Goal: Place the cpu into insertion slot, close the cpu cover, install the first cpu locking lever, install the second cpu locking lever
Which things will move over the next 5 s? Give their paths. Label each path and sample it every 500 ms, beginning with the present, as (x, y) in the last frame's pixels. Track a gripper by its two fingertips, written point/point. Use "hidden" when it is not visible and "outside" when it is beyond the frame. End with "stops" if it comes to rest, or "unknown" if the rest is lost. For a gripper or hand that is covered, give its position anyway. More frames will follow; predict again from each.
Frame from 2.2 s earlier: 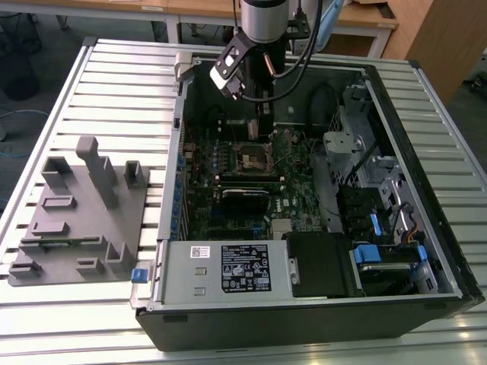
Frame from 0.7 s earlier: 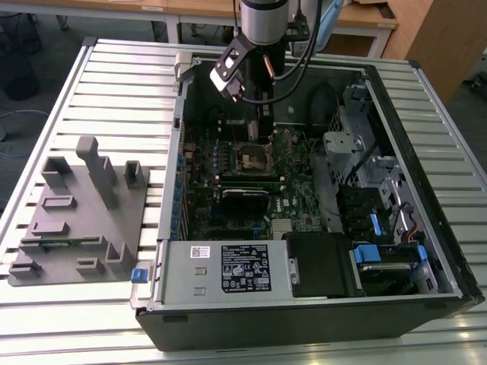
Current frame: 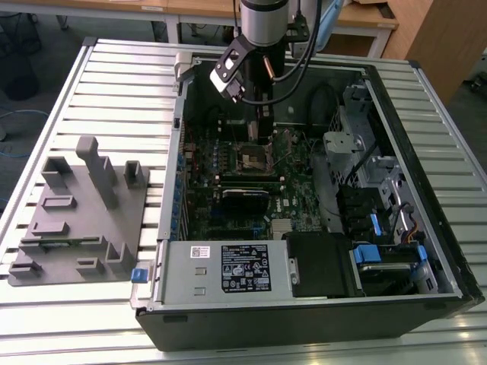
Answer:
silver CPU chip: (260, 132) (260, 133) (259, 134) (259, 135) (258, 136) (258, 137) (257, 138) (256, 139) (255, 141) (254, 143) (254, 145)
black two-finger gripper: (263, 143)/(262, 124) (263, 144)/(261, 125) (262, 145)/(261, 126) (262, 146)/(260, 127) (261, 147)/(260, 128) (260, 148)/(259, 129) (259, 150)/(259, 131) (258, 151)/(258, 132) (258, 152)/(257, 133) (257, 154)/(256, 135) (256, 157)/(256, 138)

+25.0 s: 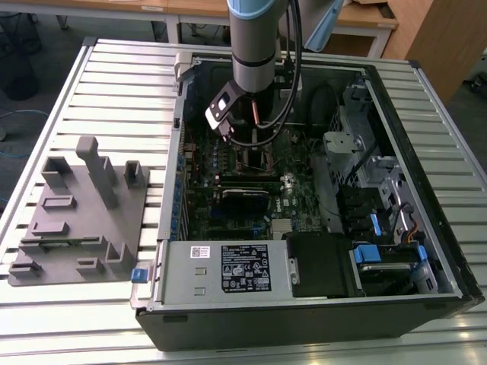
black two-finger gripper: (254, 167)/(254, 146) (254, 165)/(254, 145) (254, 164)/(254, 144) (254, 162)/(254, 144) (254, 158)/(254, 148) stops

